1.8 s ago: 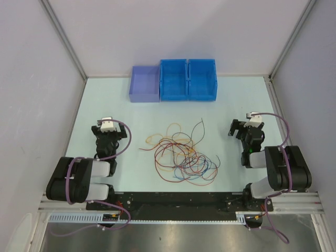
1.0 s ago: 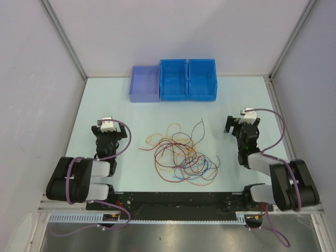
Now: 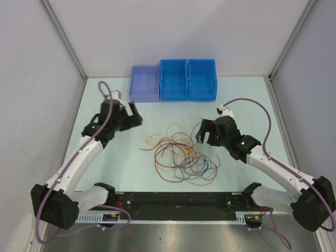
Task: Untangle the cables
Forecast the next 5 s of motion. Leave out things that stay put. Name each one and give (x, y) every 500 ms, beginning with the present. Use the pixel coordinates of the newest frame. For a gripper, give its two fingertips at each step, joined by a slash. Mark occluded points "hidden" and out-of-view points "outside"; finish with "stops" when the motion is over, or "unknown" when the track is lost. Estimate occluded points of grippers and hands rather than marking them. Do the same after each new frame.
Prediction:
orange cable: (196, 165) (196, 165) (196, 165) (193, 159) (180, 133) (166, 107) (164, 122) (161, 139) (158, 133) (157, 132) (162, 135)
light blue cable: (191, 169) (191, 169) (191, 169) (190, 167) (185, 161) (179, 156) (175, 158) (171, 160) stops
dark blue cable: (198, 166) (198, 166) (198, 166) (198, 166) (194, 164) (191, 163) stops
robot's left gripper: (125, 124)/(141, 119) (157, 148)/(171, 151) (169, 152)/(179, 155) (173, 156)/(178, 158) (179, 141)/(179, 141) (156, 61)/(156, 61) (161, 133)/(161, 133) (159, 122)/(159, 122) (151, 111)/(151, 111) (149, 110)/(149, 110) (141, 111)/(153, 111)
robot's right gripper: (197, 136)/(214, 138) (201, 152)/(217, 156) (212, 147)/(224, 155) (210, 146)/(221, 154) (209, 146)/(220, 154) (209, 146)/(220, 154) (200, 147)/(212, 150) (175, 146)/(185, 141) (164, 144)/(174, 137) (161, 145)/(166, 141) (161, 137)/(161, 137)

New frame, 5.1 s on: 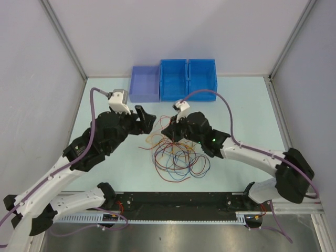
orange cable: (163, 135) (176, 129) (182, 127) (185, 126) (189, 124) (190, 123) (191, 122) (207, 96) (207, 86) (201, 87) (191, 83)
light blue cable: (171, 160) (174, 157) (175, 157) (175, 158) (175, 158) (176, 158) (176, 159) (168, 167) (167, 169) stops
robot's left gripper: (139, 115)/(155, 116) (153, 140)/(165, 143) (171, 137)/(182, 143) (185, 129)/(186, 130) (187, 127)/(187, 127) (183, 127)/(192, 132) (194, 124)/(194, 124) (172, 148)/(172, 148) (165, 153)/(171, 154) (145, 132)/(164, 134) (118, 142)/(138, 143)
robot's right gripper: (163, 131)/(163, 131) (180, 110)/(180, 110) (188, 107)/(188, 107) (188, 109)/(188, 109) (193, 107)/(193, 107) (195, 105)/(195, 105) (195, 106)/(195, 106) (211, 70)/(211, 70) (214, 45)/(214, 45) (204, 59)/(204, 59) (194, 57)/(194, 57)

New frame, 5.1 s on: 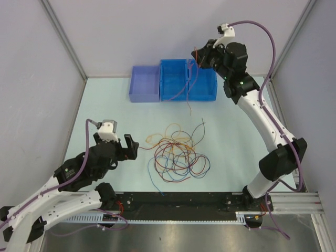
orange cable: (188, 82) (200, 72) (205, 67) (201, 75) (198, 93) (198, 93) (198, 93) (198, 93) (200, 82) (202, 73) (208, 69)
robot's right gripper: (194, 53)/(194, 53) (205, 34)/(205, 34) (209, 42)/(209, 42) (203, 45)/(212, 46) (202, 50)/(214, 52) (196, 97)/(205, 99) (201, 105)/(206, 107) (201, 103)/(201, 103) (203, 80)/(203, 80) (209, 62)/(209, 62) (218, 61)/(218, 61)

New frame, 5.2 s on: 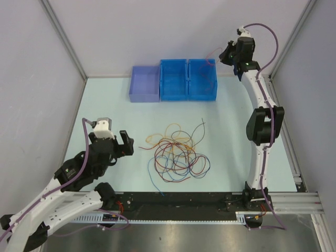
orange cable: (210, 68) (205, 71) (201, 81) stops
dark red cable: (177, 157) (177, 157) (177, 157) (177, 157) (177, 157) (177, 157) (177, 157) (177, 157) (171, 148) (156, 131) (152, 130)
yellow cable: (173, 143) (173, 143) (173, 143) (173, 143) (173, 143) (173, 143) (173, 143) (173, 143) (172, 143) (168, 144) (164, 145)
light blue cable: (166, 170) (166, 170) (166, 170) (166, 170) (166, 170) (166, 170) (166, 170) (166, 170) (166, 170) (161, 170) (153, 170)
robot's left gripper: (112, 140)/(132, 139) (112, 140)/(132, 139) (112, 140)/(132, 139) (122, 142)/(141, 142) (143, 152)/(159, 153) (136, 149)/(150, 147) (138, 148)/(149, 146) (145, 146)/(145, 146) (142, 127)/(142, 127) (121, 68)/(121, 68) (130, 86)/(130, 86)
robot's right gripper: (220, 56)/(220, 56) (213, 57)/(213, 57) (208, 66)/(218, 69) (209, 79)/(220, 82) (198, 128)/(209, 129) (190, 143)/(201, 144) (185, 146)/(196, 146) (185, 146)/(195, 147) (185, 147)/(195, 147) (185, 136)/(196, 136) (174, 132)/(181, 126)

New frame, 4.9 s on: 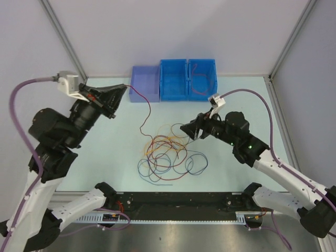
dark red cable: (152, 130) (152, 130) (146, 129) (146, 129) (143, 126) (140, 109) (149, 95) (169, 79) (169, 83) (167, 70) (175, 54)
yellow cable: (164, 145) (164, 145) (164, 145) (164, 145) (164, 145) (162, 143) (160, 142) stops
light blue cable: (153, 170) (153, 170) (153, 170) (153, 170) (153, 170) (149, 169) (142, 168) (140, 166) stops
robot's left gripper: (126, 84)/(126, 84) (127, 84)/(127, 84) (113, 84)/(113, 84) (111, 83)/(111, 83) (110, 83)/(110, 83) (108, 90)/(108, 90) (147, 109)/(147, 109) (139, 127)/(154, 122) (137, 125)/(153, 124) (122, 129)/(140, 129) (107, 140)/(125, 141)
robot's right gripper: (181, 127)/(189, 122) (161, 136)/(166, 131) (144, 132)/(149, 126) (135, 132)/(140, 127) (132, 129)/(132, 129) (130, 86)/(130, 86) (146, 60)/(146, 60) (165, 46)/(165, 46) (164, 42)/(164, 42) (158, 29)/(158, 29) (168, 14)/(168, 14)

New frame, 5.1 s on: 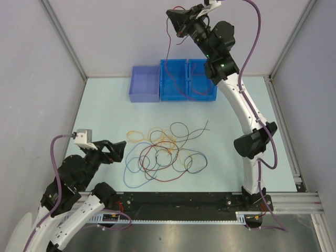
dark red cable: (176, 52) (173, 46) (175, 53) (173, 71) (173, 70) (173, 74) (173, 79) stops
robot's right gripper: (168, 11)/(168, 11) (172, 4)/(172, 4) (177, 17)/(177, 17) (171, 53)/(171, 53) (162, 52)/(162, 52) (168, 55)/(168, 55) (166, 66)/(170, 67) (166, 68)/(174, 72) (176, 95)/(186, 101) (176, 98)/(181, 101) (172, 93)/(174, 94)

